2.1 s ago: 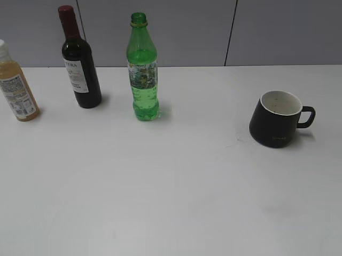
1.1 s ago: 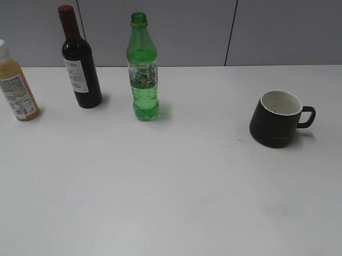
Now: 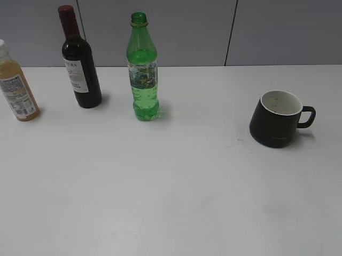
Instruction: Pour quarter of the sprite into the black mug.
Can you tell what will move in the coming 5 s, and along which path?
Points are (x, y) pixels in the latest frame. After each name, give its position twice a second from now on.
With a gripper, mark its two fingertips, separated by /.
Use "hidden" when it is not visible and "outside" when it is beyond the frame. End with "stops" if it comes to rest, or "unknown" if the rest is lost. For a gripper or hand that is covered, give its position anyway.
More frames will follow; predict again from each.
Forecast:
robot's right gripper: outside outside (340, 101)/outside (326, 113)/outside (316, 134)/outside (311, 134)/(341, 134) (310, 122)/(340, 122) (307, 128)/(336, 128) (306, 120)/(335, 120) (305, 113)/(333, 113) (300, 115)/(328, 115)

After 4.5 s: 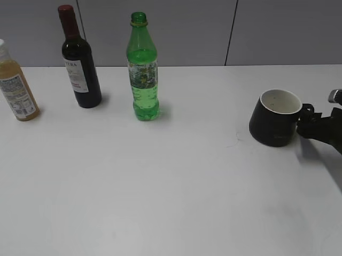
black mug: (278, 118) (277, 116) (276, 115) (276, 119) (276, 125) (267, 117) (227, 118) (190, 120) (170, 124) (164, 139) (162, 147)
robot's right gripper: (305, 113)/(333, 113) (301, 115)/(328, 115) (299, 107)/(318, 105) (307, 107)/(309, 106) (304, 112)/(306, 112) (295, 102)/(297, 101) (251, 105)/(253, 105) (219, 105)/(221, 104) (198, 107)/(200, 107) (190, 119)/(192, 119) (187, 126)/(188, 125)

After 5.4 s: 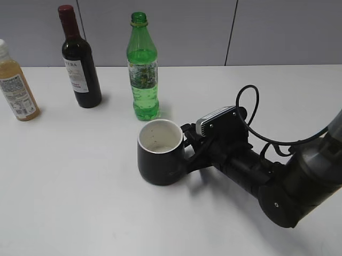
robot's right gripper: (186, 133)/(191, 130) (187, 146)/(208, 136) (221, 137)/(244, 129) (268, 76)/(296, 72) (255, 49)/(281, 45) (270, 43)/(295, 37) (341, 58)/outside outside outside outside outside

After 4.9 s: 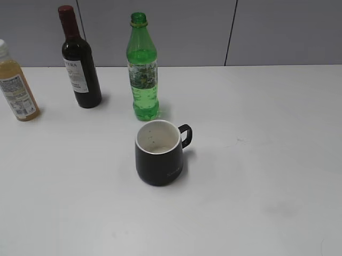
robot's left gripper: outside outside outside outside outside outside outside outside outside (33, 37)/(65, 48) (85, 58)/(110, 74)

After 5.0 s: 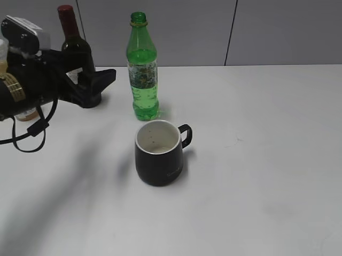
green Sprite bottle: (143, 69) (143, 69) (143, 69) (143, 69) (143, 69) (143, 68) (137, 68) (113, 58) (74, 67) (56, 73) (63, 81)
robot's left gripper: (86, 57)/(111, 74) (104, 60)/(128, 76) (129, 63)/(150, 79) (140, 64)/(160, 78) (149, 67)/(166, 79) (149, 67)/(163, 76) (142, 67)/(157, 75) (118, 56)/(136, 66) (73, 72)/(95, 82) (60, 74)/(85, 86) (61, 78)/(84, 95)

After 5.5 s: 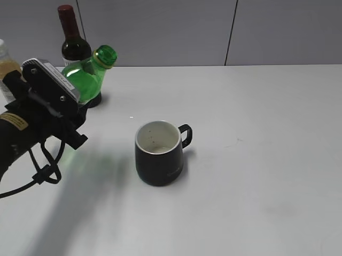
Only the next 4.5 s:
green Sprite bottle: (71, 89) (82, 93) (83, 95) (78, 94) (75, 94) (72, 93) (72, 93) (73, 93) (75, 94) (77, 92)
robot's left gripper: (65, 80)/(85, 100) (84, 78)/(98, 101) (81, 76)/(92, 100) (76, 75)/(83, 99) (73, 74)/(80, 98) (73, 72)/(78, 95) (73, 69)/(76, 93) (72, 68)/(76, 92) (75, 70)/(78, 94) (77, 72)/(89, 95)

